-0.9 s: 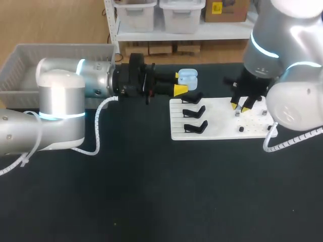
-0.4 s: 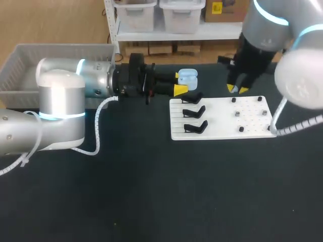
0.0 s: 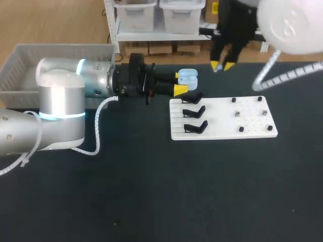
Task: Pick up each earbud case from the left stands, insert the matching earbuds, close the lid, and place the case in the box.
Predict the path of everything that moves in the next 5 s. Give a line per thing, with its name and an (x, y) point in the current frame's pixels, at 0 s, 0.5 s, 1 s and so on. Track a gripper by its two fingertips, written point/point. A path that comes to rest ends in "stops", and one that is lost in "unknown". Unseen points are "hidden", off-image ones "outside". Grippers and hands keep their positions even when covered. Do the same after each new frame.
light blue earbud case: (188, 80) (188, 80) (188, 80) (188, 80) (188, 80) (188, 80) (188, 80) (188, 80) (188, 80) (188, 82) (180, 73)
light blue earbud: (219, 68) (194, 72) (188, 74) (185, 75) (185, 76) (184, 76) (184, 77) (184, 78) (184, 79) hidden hidden
robot's left gripper: (188, 81)/(188, 87) (188, 81)/(188, 87) (188, 81)/(188, 87) (188, 81)/(188, 87) (188, 81)/(188, 87) (188, 81)/(188, 87) (188, 81)/(188, 87) (188, 81)/(188, 87) (188, 81)/(188, 87) (188, 81)/(188, 87) (180, 72)/(180, 78)
robot's right gripper: (217, 69)/(223, 69) (191, 72)/(198, 71) (186, 72)/(192, 71) (182, 76)/(188, 75) (182, 77)/(188, 76) (182, 76)/(188, 76) (177, 74)/(193, 72) (186, 54)/(218, 60) (192, 68)/(224, 72) (193, 73)/(226, 77) (200, 48)/(234, 58)

